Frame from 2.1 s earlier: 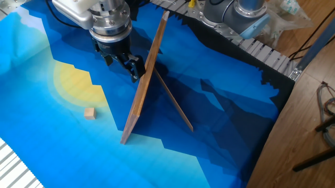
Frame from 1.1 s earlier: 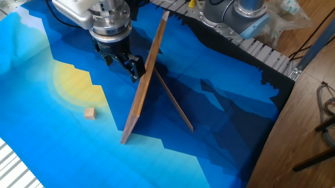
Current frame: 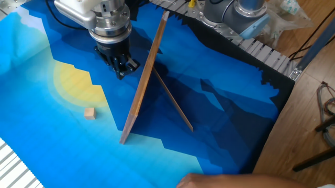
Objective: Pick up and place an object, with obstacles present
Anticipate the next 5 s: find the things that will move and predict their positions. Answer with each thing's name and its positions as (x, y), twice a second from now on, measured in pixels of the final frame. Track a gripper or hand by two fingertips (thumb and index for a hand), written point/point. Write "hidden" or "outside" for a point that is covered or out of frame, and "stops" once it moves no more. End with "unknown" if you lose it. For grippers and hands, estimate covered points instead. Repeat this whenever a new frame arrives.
gripper: (121, 75)/(121, 75) (120, 77)/(120, 77) (123, 73)/(123, 72) (129, 70)/(129, 69) (129, 71)/(129, 71) (121, 69)/(120, 68) (102, 74)/(102, 73) (95, 90)/(94, 90) (97, 91)/(91, 88) (97, 99)/(87, 95) (95, 109)/(82, 105)

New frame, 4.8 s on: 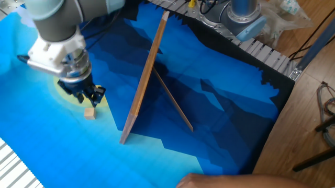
small wooden cube: (90, 113) (90, 113) (90, 113) (87, 108) (83, 102) (85, 95) (85, 103) (96, 85) (115, 78) (122, 82) (133, 79)
human hand: outside outside outside outside outside outside outside (145, 172)/(133, 157) (150, 141)/(138, 125) (140, 127)/(127, 95) (139, 124)/(129, 86)
gripper: (96, 105)/(83, 101) (96, 111)/(82, 108) (97, 114)/(84, 112) (91, 115)/(91, 114) (86, 103)/(86, 103) (88, 91)/(87, 91) (86, 103)/(86, 103) (96, 87)/(96, 87) (116, 73)/(116, 73) (125, 78)/(125, 78) (135, 76)/(135, 75)

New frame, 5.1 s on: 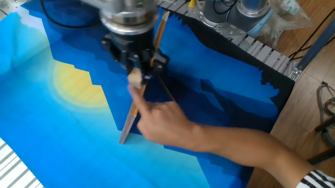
small wooden cube: (136, 78) (147, 82) (151, 89) (156, 97) (164, 113) (164, 124) (163, 129) (164, 130) (163, 139) (157, 162) (161, 173)
human hand: (139, 124)/(130, 86) (154, 126)/(145, 92) (174, 152)/(163, 137) (199, 178)/(195, 174) (194, 157)/(190, 158) (181, 148)/(177, 154) (172, 145)/(167, 152) (176, 142)/(167, 150) (172, 151)/(163, 154) (160, 170)/(150, 162) (161, 178)/(152, 169)
gripper: (139, 75)/(138, 74) (150, 78)/(149, 78) (155, 84)/(154, 84) (161, 90)/(160, 90) (168, 106)/(167, 106) (168, 122)/(167, 122) (173, 131)/(159, 122) (178, 132)/(156, 121) (182, 131)/(155, 119) (179, 132)/(157, 122) (174, 129)/(166, 125)

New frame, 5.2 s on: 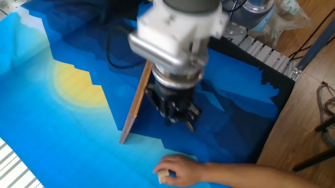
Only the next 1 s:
gripper: (171, 121)/(168, 119) (148, 89)/(148, 88) (119, 67)/(119, 67)

